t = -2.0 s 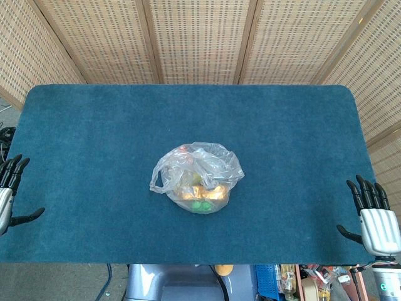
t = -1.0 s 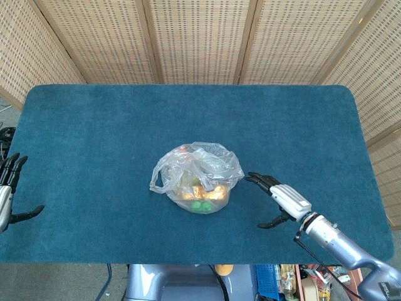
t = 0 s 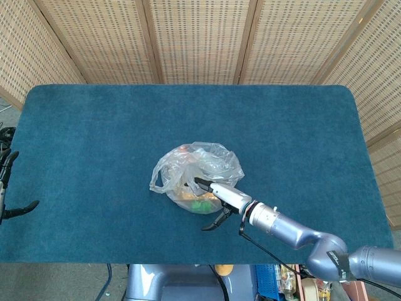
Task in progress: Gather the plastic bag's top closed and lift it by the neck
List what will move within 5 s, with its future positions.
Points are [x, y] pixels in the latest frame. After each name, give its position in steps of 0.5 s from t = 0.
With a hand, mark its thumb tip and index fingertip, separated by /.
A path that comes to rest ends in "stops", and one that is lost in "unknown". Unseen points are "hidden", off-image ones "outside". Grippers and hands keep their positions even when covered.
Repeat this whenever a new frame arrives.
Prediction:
left robot hand: [39, 201]/[19, 152] [37, 200]/[16, 151] [36, 200]/[15, 150] [40, 199]/[21, 150] [56, 189]/[46, 140] [94, 182]/[98, 146] [130, 190]/[139, 169] [146, 196]/[156, 176] [154, 195]/[162, 177] [158, 191]/[167, 175] [162, 186]/[165, 176]
right robot hand: [202, 230]/[185, 184] [189, 222]/[174, 185] [174, 212]/[165, 188] [180, 198]/[174, 186] [191, 195]/[187, 189] [201, 196]/[196, 190] [207, 190]/[202, 187] [206, 189]/[201, 187] [208, 187]/[204, 186] [212, 186]/[207, 186] [214, 187]/[209, 186]

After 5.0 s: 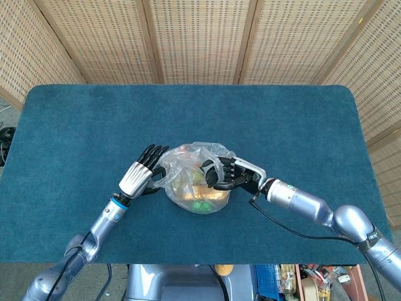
left robot hand: [162, 186]/[165, 176] [163, 178]/[167, 166] [168, 166]/[171, 156] [167, 157]/[171, 147] [163, 155]/[166, 147] [166, 140]/[153, 107] [163, 134]/[159, 105] [169, 137]/[173, 110] [177, 143]/[185, 117] [182, 146]/[190, 120] [184, 144]/[194, 118]
right robot hand: [214, 187]/[209, 186] [214, 187]/[209, 187] [214, 188]/[209, 187] [214, 189]/[209, 187] [213, 190]/[209, 188] [211, 191]/[207, 189] [210, 190]/[206, 188] [206, 182]/[201, 182] [200, 171]/[195, 174] [191, 164]/[190, 160] [185, 162]/[187, 155]

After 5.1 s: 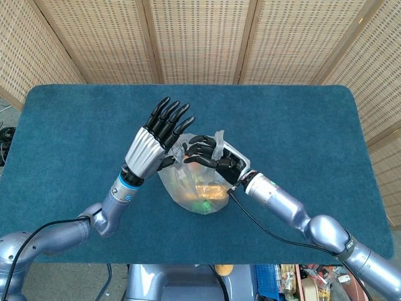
left robot hand: [185, 144]/[194, 117] [193, 147]/[205, 118] [198, 142]/[211, 114] [201, 140]/[215, 112] [202, 139]/[217, 111] [201, 139]/[215, 110] [198, 138]/[211, 108] [195, 133]/[208, 103] [194, 132]/[206, 100] [194, 130]/[203, 97] [190, 131]/[200, 93]
right robot hand: [184, 161]/[186, 154] [190, 161]/[185, 155] [184, 164]/[180, 157] [180, 165]/[177, 157] [176, 163]/[174, 157] [174, 162]/[172, 157] [172, 161]/[170, 156] [170, 158]/[167, 158] [172, 157]/[166, 161] [176, 154]/[166, 164] [180, 149]/[171, 163]

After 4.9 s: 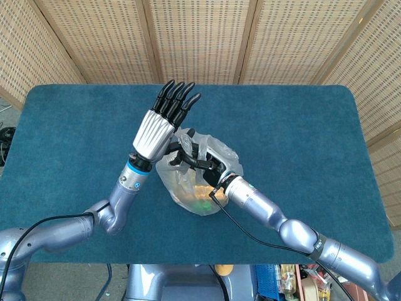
left robot hand: [192, 129]/[200, 94] [185, 136]/[197, 90] [179, 135]/[189, 83] [173, 136]/[177, 82] [153, 135]/[151, 78] [127, 132]/[119, 75] [112, 133]/[102, 77] [103, 135]/[91, 81] [96, 139]/[83, 87] [88, 150]/[73, 98] [70, 171]/[52, 122]
right robot hand: [179, 149]/[170, 163] [184, 147]/[175, 161] [185, 147]/[176, 160] [189, 144]/[178, 158] [193, 140]/[180, 153] [198, 129]/[184, 143] [203, 120]/[186, 134] [201, 119]/[186, 138] [197, 129]/[198, 156] [196, 143]/[215, 167] [197, 150]/[222, 169]

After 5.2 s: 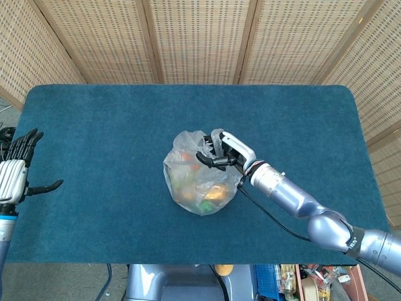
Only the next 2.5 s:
clear plastic bag with groceries: [202, 173] [202, 173] [201, 176] [200, 177] [199, 167] [197, 156]
left robot hand: [63, 181]/[43, 132] [55, 191]/[33, 145] stops
right robot hand: [197, 152]/[224, 169] [197, 154]/[227, 167] [188, 170]/[218, 177] [178, 166]/[215, 175] [174, 136]/[214, 153] [170, 112]/[216, 134]

